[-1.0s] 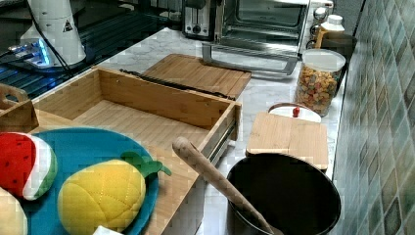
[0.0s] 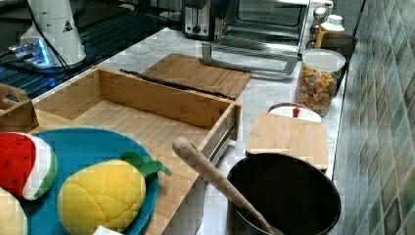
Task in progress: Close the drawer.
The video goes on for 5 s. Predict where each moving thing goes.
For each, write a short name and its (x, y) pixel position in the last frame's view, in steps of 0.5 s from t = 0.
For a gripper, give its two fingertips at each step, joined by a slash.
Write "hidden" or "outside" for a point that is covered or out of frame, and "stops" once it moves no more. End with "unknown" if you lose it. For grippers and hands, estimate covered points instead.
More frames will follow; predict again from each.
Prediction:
wooden drawer with black handle: (140, 118) (140, 118) (140, 118) (140, 118) (140, 118) (132, 123) (116, 135) (85, 157) (55, 178) stops
black robot gripper: outside outside (180, 84)/(183, 82) (179, 86)/(183, 85) (178, 90)/(182, 89) (169, 93)/(174, 92) (155, 102)/(159, 100) (132, 117)/(136, 116) (108, 133)/(113, 131) stops

